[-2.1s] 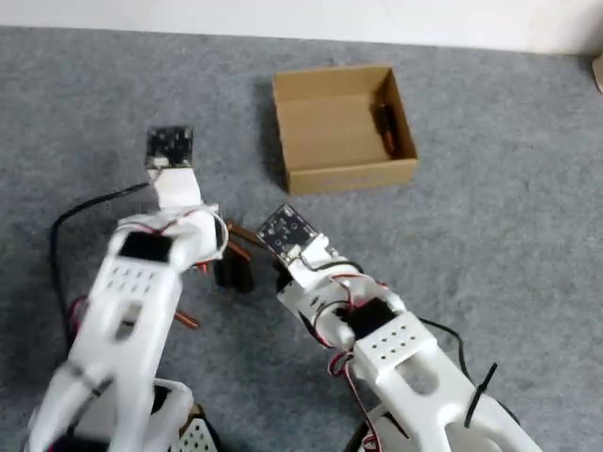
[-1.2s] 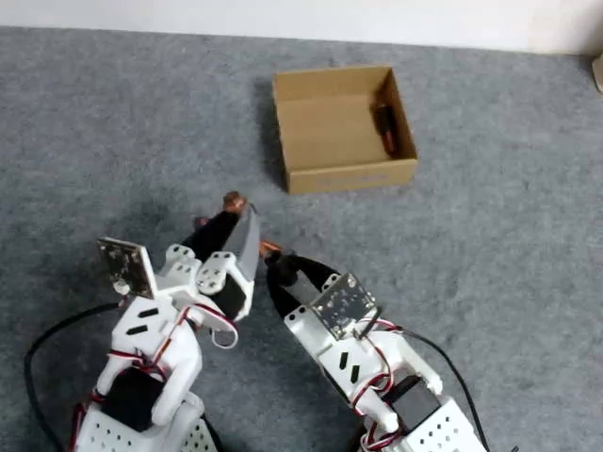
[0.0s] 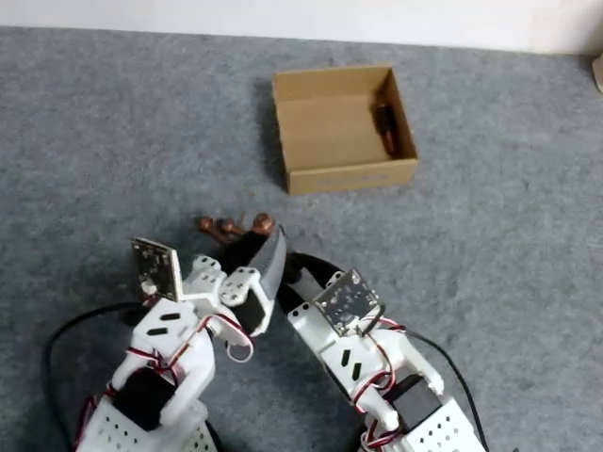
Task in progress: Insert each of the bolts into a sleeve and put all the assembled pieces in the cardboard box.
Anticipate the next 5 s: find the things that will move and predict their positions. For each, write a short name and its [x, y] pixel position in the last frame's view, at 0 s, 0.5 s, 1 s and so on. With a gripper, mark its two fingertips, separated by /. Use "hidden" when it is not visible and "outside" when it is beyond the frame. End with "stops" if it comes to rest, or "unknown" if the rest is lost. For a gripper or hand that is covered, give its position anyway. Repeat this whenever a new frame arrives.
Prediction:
copper bolt: [269, 239] [279, 250] [285, 262] [286, 262] [323, 208] hidden hidden hidden hidden [376, 141] [376, 141]
black sleeve: [288, 267] [287, 267] [287, 267] [290, 266] [325, 211] hidden hidden hidden hidden [375, 140] [375, 140]
left gripper: [265, 233]/[281, 225] [274, 244]/[291, 237] [269, 240]/[337, 277] [209, 209]/[252, 197] [174, 191]/[181, 187] [174, 192]/[181, 188] [174, 192]/[181, 188] [181, 202]/[187, 199] [191, 216]/[201, 211] [203, 229]/[217, 221] [143, 235]/[156, 230]
right gripper: [278, 268]/[295, 253] [278, 266]/[296, 251] [277, 266]/[297, 251] [278, 264]/[298, 250] [312, 213]/[334, 202] [333, 181]/[356, 172] [355, 149]/[378, 143] [304, 125]/[322, 117] [278, 189]/[292, 178] [301, 310]/[315, 298] [241, 282]/[267, 266]

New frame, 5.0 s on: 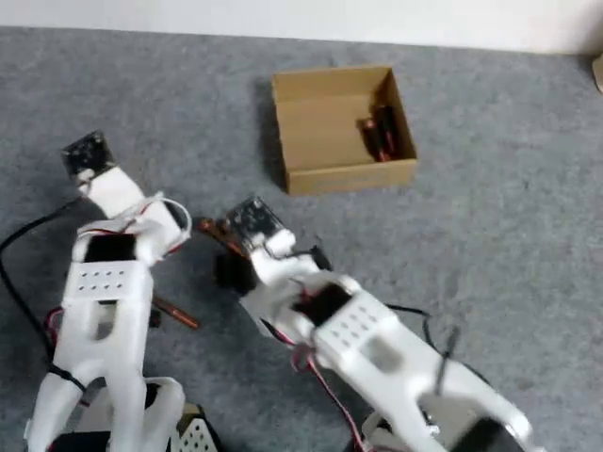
black sleeve: [242, 274] hidden hidden hidden hidden hidden hidden [321, 259] [329, 260] stops
left gripper: [143, 235]/[156, 230] [138, 235]/[151, 229] [138, 235]/[151, 229] [138, 235]/[151, 229] [138, 235]/[151, 229] [138, 235]/[151, 229] [139, 235]/[153, 229] [208, 238]/[232, 225] [223, 240]/[250, 220] [234, 243]/[254, 225] [242, 234]/[255, 227]
right gripper: [241, 282]/[267, 266] [228, 279]/[260, 270] [231, 279]/[263, 272] [230, 281]/[261, 275] [233, 277]/[258, 273] [235, 275]/[253, 272] [236, 273]/[255, 267] [311, 268]/[332, 260] [317, 269]/[339, 260] stops

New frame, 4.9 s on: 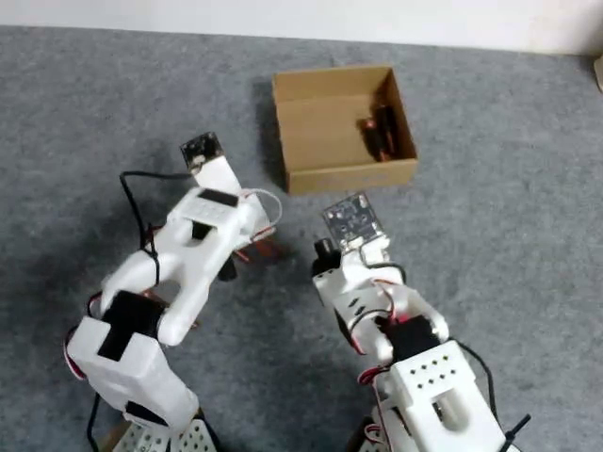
copper bolt: [253, 234] [250, 234] [238, 225] [244, 220] [267, 231] [278, 234] [271, 227] [265, 222] stops
black sleeve: [329, 257] [327, 259] [308, 263] [292, 263] [293, 264] [293, 264] [294, 263] [293, 263] [289, 269] [284, 276] [283, 279]
left gripper: [242, 234]/[255, 227] [241, 231]/[255, 228] [229, 218]/[246, 215] [233, 209]/[251, 203] [255, 220]/[274, 215] [265, 223]/[284, 219] [258, 216]/[276, 211] [252, 210]/[270, 205] stops
right gripper: [317, 266]/[339, 258] [315, 267]/[338, 259] [297, 269]/[318, 257] [280, 267]/[301, 253] [280, 268]/[301, 253] [281, 269]/[301, 253] [281, 268]/[302, 252] [281, 268]/[302, 253] [277, 274]/[297, 259] [273, 281]/[292, 266] [271, 284]/[290, 269]

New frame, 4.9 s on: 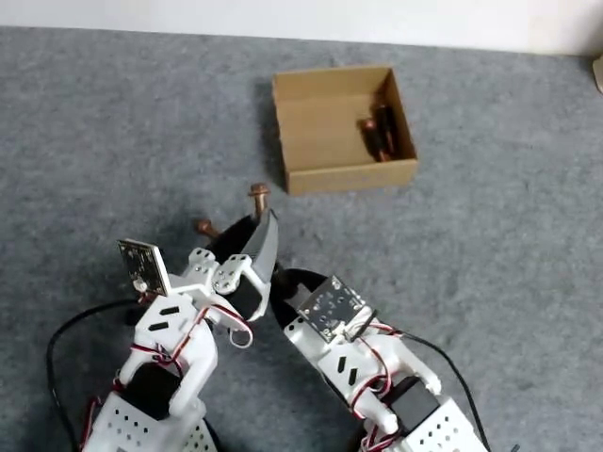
copper bolt: [266, 224] [266, 224] [273, 230] [271, 232] [273, 230] [272, 223] [291, 240] [287, 238] [284, 236] stops
black sleeve: [283, 279] [283, 279] [287, 282] [293, 279] [302, 266] [288, 282] stops
left gripper: [253, 215]/[270, 209] [254, 215]/[271, 210] [264, 221]/[281, 217] [261, 222]/[279, 218] [264, 220]/[281, 216] [262, 213]/[280, 208] [284, 233]/[301, 230] [280, 230]/[297, 227] [276, 227]/[293, 224] [272, 226]/[290, 223] [270, 229]/[288, 226]
right gripper: [271, 284]/[290, 269] [271, 284]/[290, 270] [277, 287]/[295, 272] [282, 285]/[301, 269] [289, 272]/[311, 257] [277, 287]/[296, 271] [282, 287]/[301, 270] [281, 290]/[300, 274] stops

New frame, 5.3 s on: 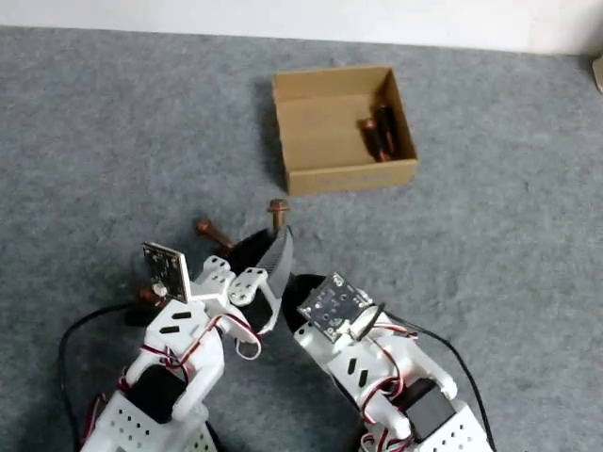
copper bolt: [281, 237] [287, 240] [288, 242] [271, 231] [254, 221] [247, 224] [240, 226] [298, 250] [298, 237] [295, 230] [299, 229]
black sleeve: [294, 284] [311, 273] [316, 265] [310, 265] [306, 267] [299, 269] [292, 272] [301, 278] [313, 271] [318, 265] [326, 259]
left gripper: [270, 229]/[288, 226] [276, 237]/[295, 230] [278, 243]/[297, 234] [261, 233]/[280, 223] [241, 223]/[262, 212] [227, 225]/[256, 216] [212, 227]/[250, 220] [292, 240]/[318, 258] [299, 221]/[320, 246] [296, 213]/[318, 237] [295, 215]/[319, 237]
right gripper: [284, 291]/[301, 275] [300, 280]/[320, 264] [304, 273]/[325, 257] [298, 272]/[320, 257] [295, 273]/[316, 258] [288, 275]/[308, 259] [280, 276]/[300, 261] [289, 284]/[310, 268] [301, 277]/[321, 259] [305, 270]/[325, 251] [313, 264]/[333, 246]

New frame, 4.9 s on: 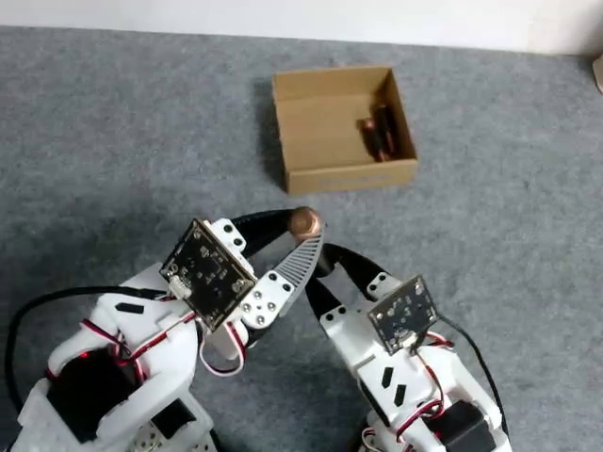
copper bolt: [299, 229] hidden hidden hidden hidden [288, 208] [298, 212] [296, 210] [291, 209] [287, 207] [285, 206]
black sleeve: [321, 259] [344, 259] [367, 259] [369, 257] [358, 250] [341, 239] [337, 241] [326, 247] [320, 247] [314, 247] [311, 248]
left gripper: [298, 212]/[322, 234] [284, 229]/[304, 246] [269, 247]/[285, 257] [272, 253]/[287, 262] [277, 232]/[291, 239] [283, 197]/[300, 203] [284, 205]/[305, 202] [282, 204]/[300, 198] [277, 203]/[294, 196] [272, 201]/[289, 193] [269, 200]/[285, 192]
right gripper: [308, 264]/[328, 245] [331, 265]/[353, 252] [353, 266]/[379, 259] [355, 263]/[380, 256] [345, 255]/[369, 247] [329, 243]/[352, 233] [325, 245]/[349, 234] [313, 250]/[335, 238] [307, 252]/[330, 239] [302, 253]/[325, 240] [299, 253]/[321, 240]

